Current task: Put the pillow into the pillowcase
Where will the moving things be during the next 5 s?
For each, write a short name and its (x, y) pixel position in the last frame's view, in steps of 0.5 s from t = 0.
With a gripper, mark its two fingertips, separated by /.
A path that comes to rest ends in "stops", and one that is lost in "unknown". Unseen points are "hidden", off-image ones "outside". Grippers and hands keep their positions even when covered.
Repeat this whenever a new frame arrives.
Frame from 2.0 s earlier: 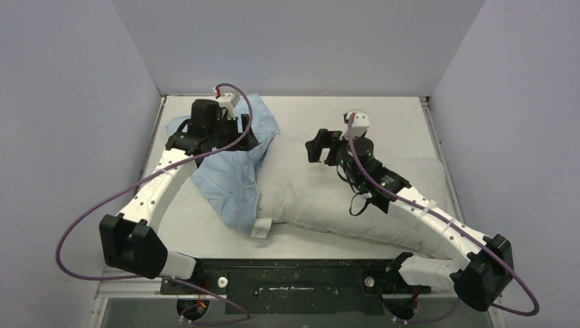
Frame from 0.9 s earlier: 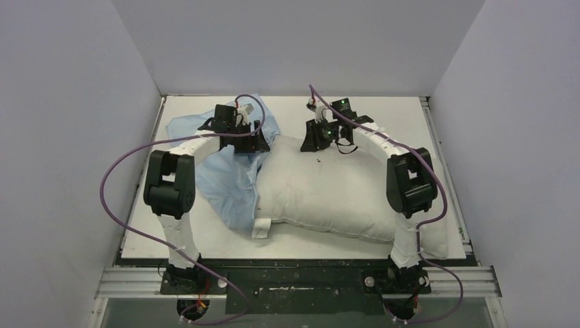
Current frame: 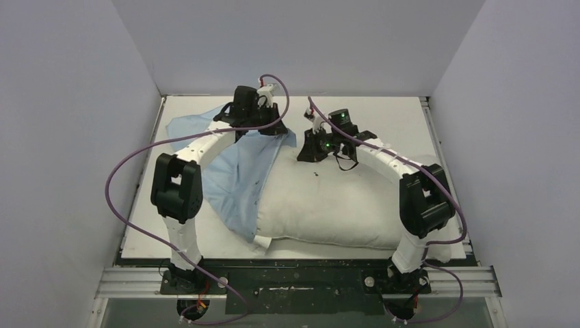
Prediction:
white pillow: (349, 197) (361, 192) (362, 192) (362, 192) (362, 192) (362, 191) (362, 188) (361, 185) (358, 187) stops
light blue pillowcase: (231, 166) (243, 152) (245, 147) (243, 145) (243, 145) (243, 145) (242, 142) (241, 140) (236, 146) (236, 147) (235, 154)
robot's left gripper: (287, 131)/(288, 131) (305, 122)/(306, 122) (320, 139)/(325, 139) (268, 141)/(284, 143) (259, 173)/(274, 173) (266, 173)/(277, 172) (271, 172)/(272, 172) (284, 178)/(285, 178) (269, 177)/(283, 178) (248, 164)/(274, 167) (233, 150)/(258, 149)
robot's right gripper: (298, 159)/(299, 158) (332, 138)/(334, 138) (343, 133)/(346, 135) (331, 134)/(356, 133) (303, 177)/(322, 154) (300, 183)/(317, 161) (302, 163)/(304, 162) (303, 145)/(305, 144) (297, 157)/(317, 149) (325, 121)/(347, 117) (323, 142)/(325, 141)

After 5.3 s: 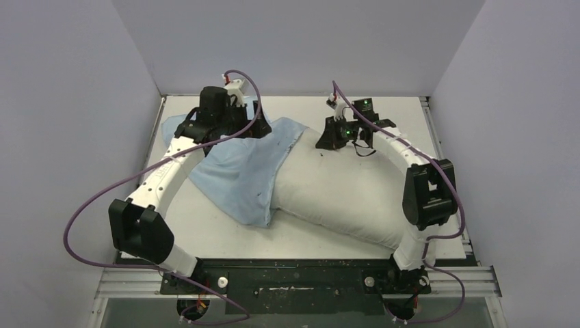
white pillow: (352, 188) (346, 192) (347, 193) (349, 193) (350, 190) (352, 188) (352, 188) (352, 188) (351, 181) (347, 176) (343, 177)
light blue pillowcase: (234, 160) (228, 166) (233, 162) (238, 155) (244, 147) (245, 143) (245, 143) (245, 143) (243, 136) (241, 130) (239, 130)
robot's left gripper: (248, 128)/(271, 130) (271, 141)/(289, 147) (288, 139)/(289, 139) (317, 125)/(318, 126) (313, 138)/(320, 140) (241, 143)/(263, 141) (231, 170)/(251, 165) (234, 175)/(252, 169) (242, 168)/(260, 168) (256, 156)/(272, 157) (271, 151)/(272, 151)
robot's right gripper: (316, 146)/(317, 146) (308, 149)/(309, 148) (306, 147)/(307, 147) (310, 139)/(311, 139) (328, 131)/(332, 133) (319, 135)/(342, 134) (291, 187)/(311, 163) (297, 195)/(309, 173) (304, 153)/(306, 151) (296, 144)/(298, 143) (298, 138)/(301, 138)

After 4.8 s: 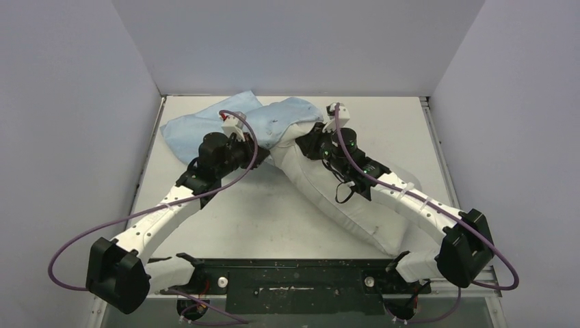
white pillow: (343, 177) (343, 178) (347, 184) (340, 188) (337, 189) (334, 192) (328, 195) (331, 194) (338, 192) (340, 186) (343, 183)
light blue pillowcase: (239, 130) (239, 132) (237, 141) (235, 152) (234, 157) (230, 160) (222, 166) (231, 162) (248, 142) (255, 137) (254, 134)
robot's left gripper: (268, 151)/(269, 151) (282, 152)/(283, 153) (294, 169)/(295, 169) (268, 159)/(286, 161) (243, 143)/(269, 143) (269, 140)/(291, 147) (279, 142)/(287, 145) (308, 124)/(309, 125) (332, 127)/(333, 127) (289, 121)/(301, 121) (255, 156)/(277, 160)
robot's right gripper: (297, 139)/(300, 139) (302, 135)/(304, 135) (303, 149)/(306, 149) (319, 133)/(344, 132) (330, 128)/(349, 127) (316, 155)/(317, 155) (310, 149)/(311, 149) (310, 146)/(311, 146) (327, 134)/(328, 134) (335, 128)/(353, 136) (317, 150)/(342, 137)

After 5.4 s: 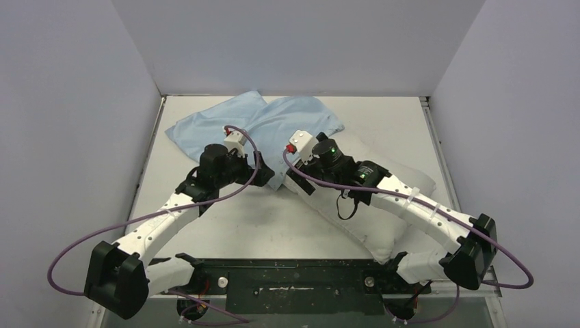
white pillow: (344, 180) (345, 180) (346, 180) (344, 177) (344, 171) (340, 173) (333, 183) (328, 188) (321, 179) (304, 177) (302, 188)
light blue pillowcase: (254, 132) (254, 131) (254, 130) (253, 129) (250, 129) (247, 131) (243, 135) (242, 136) (243, 130) (241, 127) (226, 150)
robot's left gripper: (252, 168)/(274, 172) (262, 173)/(282, 176) (278, 164)/(295, 167) (286, 160)/(287, 161) (293, 161)/(294, 161) (310, 166)/(311, 166) (294, 124)/(297, 126) (259, 166)/(278, 169) (279, 144)/(281, 144) (289, 121)/(290, 121) (281, 143)/(282, 144)
robot's right gripper: (302, 178)/(322, 154) (315, 170)/(317, 167) (315, 165)/(316, 163) (309, 160)/(311, 158) (315, 139)/(318, 139) (315, 138)/(318, 138) (312, 147)/(314, 147) (310, 147)/(312, 147) (310, 138)/(312, 138) (296, 133)/(297, 135) (295, 142)/(298, 144)

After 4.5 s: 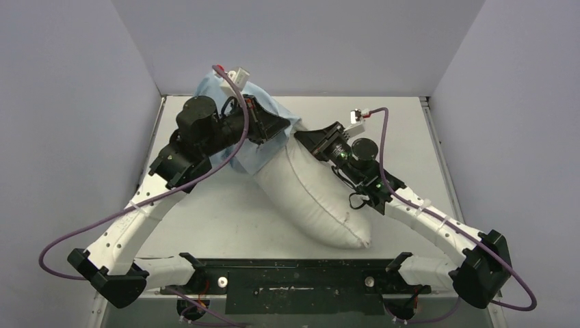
white pillow: (304, 177) (301, 188) (317, 182) (332, 167) (335, 166) (335, 166) (337, 166) (340, 166) stops
light blue pillowcase: (241, 127) (226, 150) (239, 146) (269, 129) (274, 125) (275, 125) (263, 118) (257, 131) (255, 140) stops
robot's left gripper: (289, 121)/(290, 121) (281, 144)/(282, 144) (290, 123)/(296, 123) (251, 116)/(269, 116) (237, 148)/(256, 144) (248, 147)/(260, 143) (200, 85)/(201, 85) (179, 75)/(183, 73) (215, 94)/(229, 90) (271, 161)/(286, 163) (288, 176)/(298, 177)
robot's right gripper: (296, 134)/(297, 135) (296, 142)/(299, 144) (332, 112)/(350, 125) (339, 118)/(358, 129) (284, 143)/(297, 150) (276, 139)/(286, 147) (282, 143)/(283, 144) (301, 147)/(302, 148) (304, 148)/(318, 152) (321, 162)/(347, 152) (324, 177)/(334, 165)

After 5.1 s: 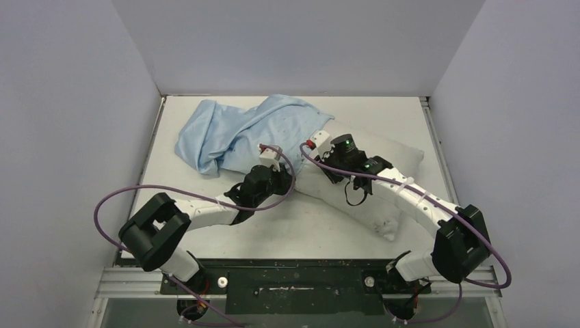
white pillow: (343, 169) (325, 159) (292, 159) (294, 161) (293, 162) (292, 165) (293, 170) (307, 165) (310, 163) (311, 162) (313, 159)
light blue pillowcase: (255, 140) (240, 133) (214, 165) (212, 169) (212, 169) (213, 168) (228, 149) (250, 123) stops
robot's left gripper: (291, 176)/(295, 177) (289, 169)/(290, 170) (295, 182)/(298, 183) (263, 130)/(278, 129) (268, 122)/(282, 121) (284, 120)/(286, 120) (327, 122)/(328, 122) (333, 132)/(339, 132) (255, 132)/(267, 130) (259, 160)/(271, 156) (268, 167)/(268, 166)
robot's right gripper: (326, 171)/(330, 168) (305, 150)/(307, 149) (289, 154)/(295, 154) (327, 129)/(349, 130) (317, 134)/(336, 134) (320, 139)/(322, 139) (329, 147)/(330, 148) (342, 145)/(346, 152) (326, 146)/(352, 148) (294, 181)/(318, 163) (303, 168)/(305, 167)

